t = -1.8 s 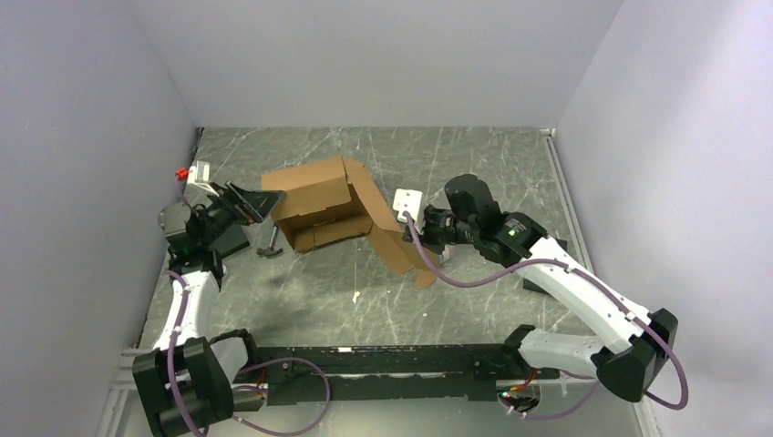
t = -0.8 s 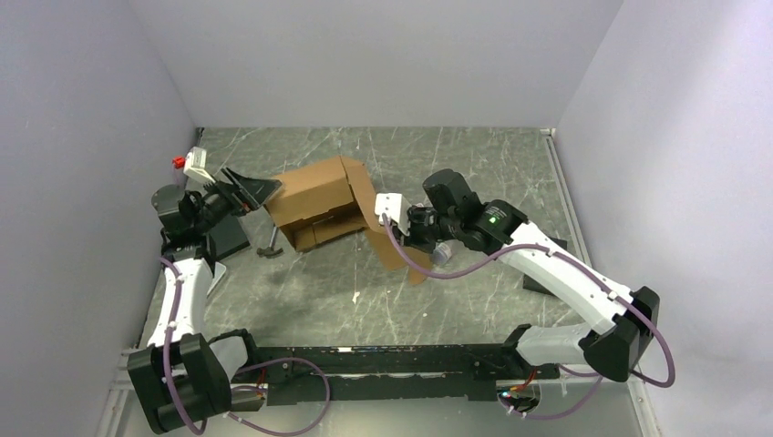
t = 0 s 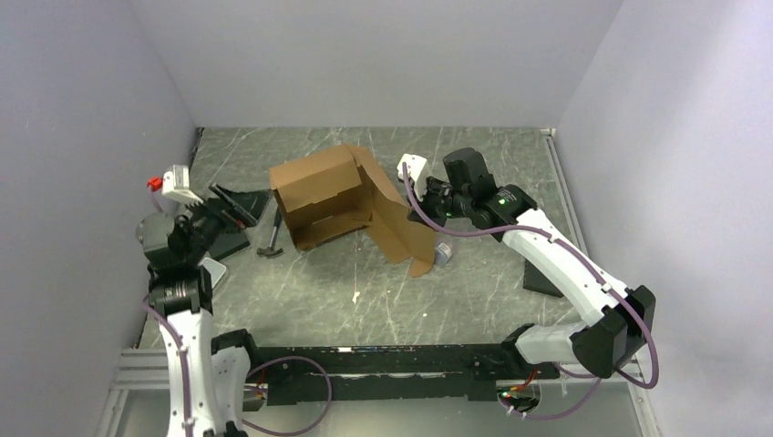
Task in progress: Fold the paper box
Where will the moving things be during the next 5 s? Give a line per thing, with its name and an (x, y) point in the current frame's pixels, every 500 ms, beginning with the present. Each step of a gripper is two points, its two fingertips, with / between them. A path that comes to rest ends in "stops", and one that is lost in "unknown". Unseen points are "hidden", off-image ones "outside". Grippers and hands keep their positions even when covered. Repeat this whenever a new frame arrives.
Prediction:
brown cardboard box: (349, 206) (349, 206) (349, 207) (348, 208) (347, 213) (346, 217) (347, 221) stops
robot's left gripper: (250, 196)/(271, 189) (287, 218)/(302, 209) (300, 206)/(315, 198) (302, 196)/(310, 188) (303, 197)/(310, 188) (301, 200)/(310, 192) (300, 203)/(310, 195) stops
robot's right gripper: (409, 217)/(409, 216) (407, 218)/(407, 217) (406, 218)/(407, 218) (405, 222)/(405, 221) (395, 238)/(395, 237) (398, 240)/(399, 239) (405, 238)/(405, 237) (409, 240)/(409, 240) (410, 245)/(410, 244) (413, 237)/(413, 236) (403, 239)/(403, 238)

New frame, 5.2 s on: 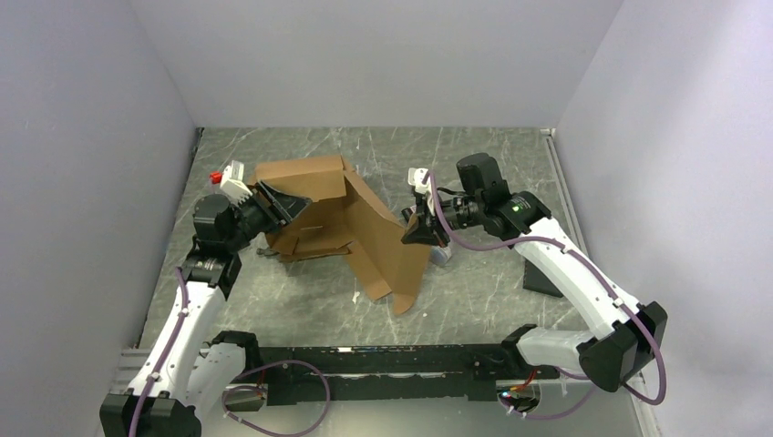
robot's left gripper: (299, 205)/(309, 199) (298, 209)/(311, 201) (274, 213)/(298, 205) (243, 214)/(277, 208) (250, 203)/(283, 203) (257, 205)/(284, 207) (250, 210)/(280, 211) (245, 202)/(272, 201) (250, 195)/(273, 197) (250, 185)/(271, 187) (248, 178)/(269, 181)
robot's right gripper: (402, 239)/(402, 239) (402, 238)/(402, 238) (404, 231)/(404, 230) (404, 230)/(404, 230) (404, 231)/(404, 230) (404, 231)/(404, 230) (403, 231)/(404, 230) (403, 231)/(404, 230) (402, 232)/(403, 231) (391, 235)/(392, 234) (379, 231)/(379, 231)

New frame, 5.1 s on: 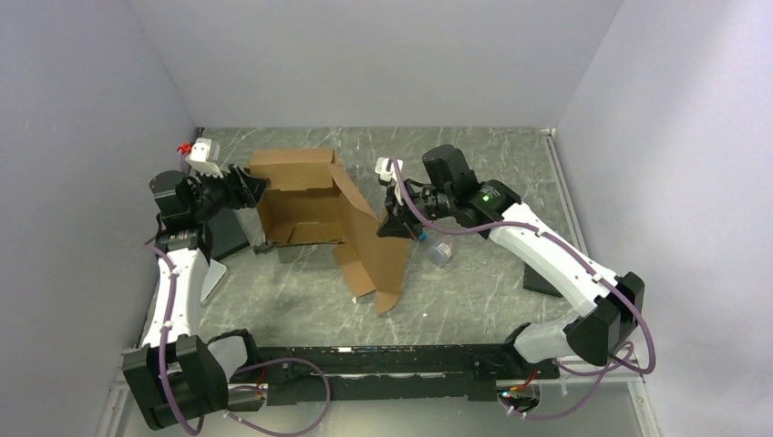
robot's left gripper: (247, 177)/(267, 179) (253, 176)/(274, 179) (258, 176)/(279, 181) (251, 174)/(274, 179) (256, 171)/(279, 177) (260, 168)/(279, 175) (268, 170)/(280, 175) (275, 168)/(282, 171) (272, 166)/(281, 170) (270, 162)/(279, 166) (273, 158)/(274, 158)

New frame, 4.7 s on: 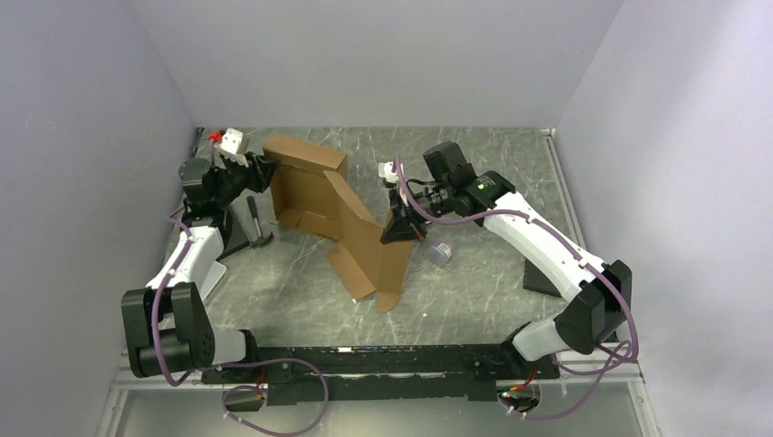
brown cardboard box: (339, 216) (340, 216) (345, 217) (355, 218) (360, 215) (360, 210) stops
robot's left gripper: (270, 158)/(279, 162) (274, 157)/(274, 157) (279, 157)/(279, 157) (289, 165)/(289, 165) (291, 166)/(292, 166) (278, 172)/(296, 176) (266, 206)/(294, 205) (262, 207)/(290, 206) (262, 212)/(289, 208) (263, 210)/(290, 207) (266, 205)/(295, 206)
robot's right gripper: (381, 241)/(381, 240) (381, 241)/(381, 241) (381, 239)/(381, 233) (388, 223)/(394, 193) (391, 220)/(399, 195) (396, 220)/(406, 197) (399, 222)/(413, 191) (389, 225)/(406, 188) (395, 213)/(405, 196) (405, 195)/(405, 195) (405, 196)/(405, 196)

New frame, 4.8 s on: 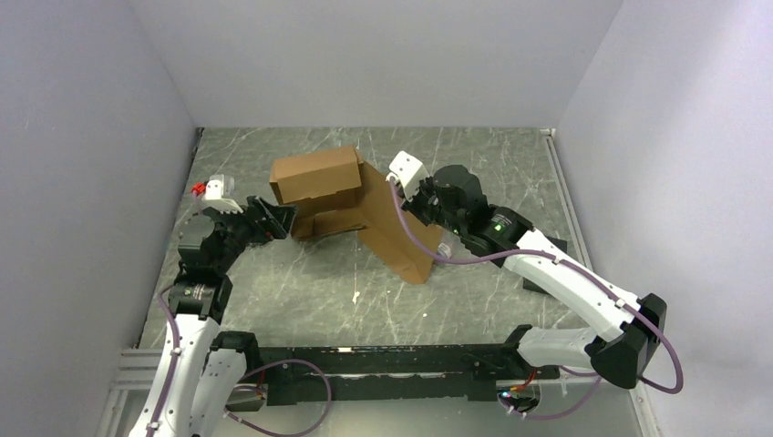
robot's left gripper: (267, 207)/(295, 205) (268, 200)/(298, 203) (270, 189)/(297, 194) (259, 195)/(288, 202) (260, 183)/(283, 189) (272, 174)/(286, 181) (275, 167)/(290, 174) (274, 161)/(290, 168) (277, 156)/(288, 161) (279, 156)/(282, 157) (280, 156)/(280, 156)
robot's right gripper: (406, 195)/(406, 195) (404, 197)/(405, 197) (405, 197)/(406, 196) (403, 196)/(403, 196) (401, 196)/(402, 196) (394, 194)/(395, 194) stops

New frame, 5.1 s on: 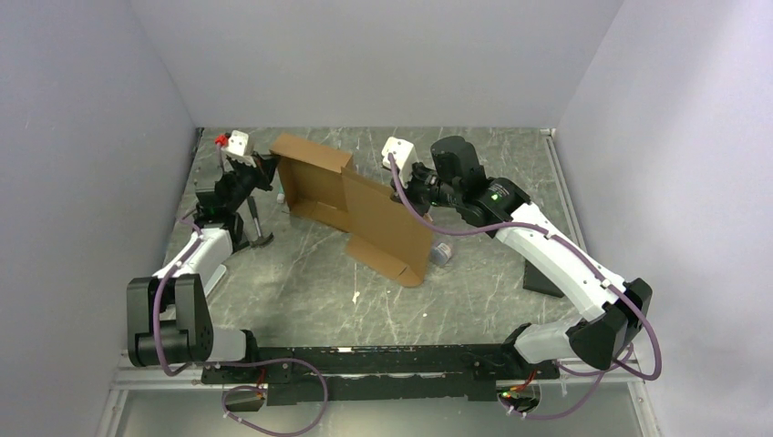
brown cardboard box: (356, 206) (366, 212) (372, 217) (374, 218) (374, 220) (381, 221) (389, 222) (396, 215) stops
robot's left gripper: (280, 156)/(280, 156) (296, 161)/(296, 161) (303, 166)/(303, 166) (304, 167)/(304, 167) (304, 168)/(304, 168) (306, 170)/(306, 170) (304, 172)/(311, 176) (305, 176)/(314, 180) (303, 180)/(318, 186) (294, 185)/(316, 193) (296, 175)/(321, 185)
robot's right gripper: (391, 197)/(391, 197) (390, 209)/(399, 191) (373, 198)/(386, 167) (370, 196)/(383, 164) (354, 187)/(362, 157) (356, 181)/(361, 158) (358, 183)/(362, 158) (359, 175)/(362, 156) (360, 170)/(362, 156) stops

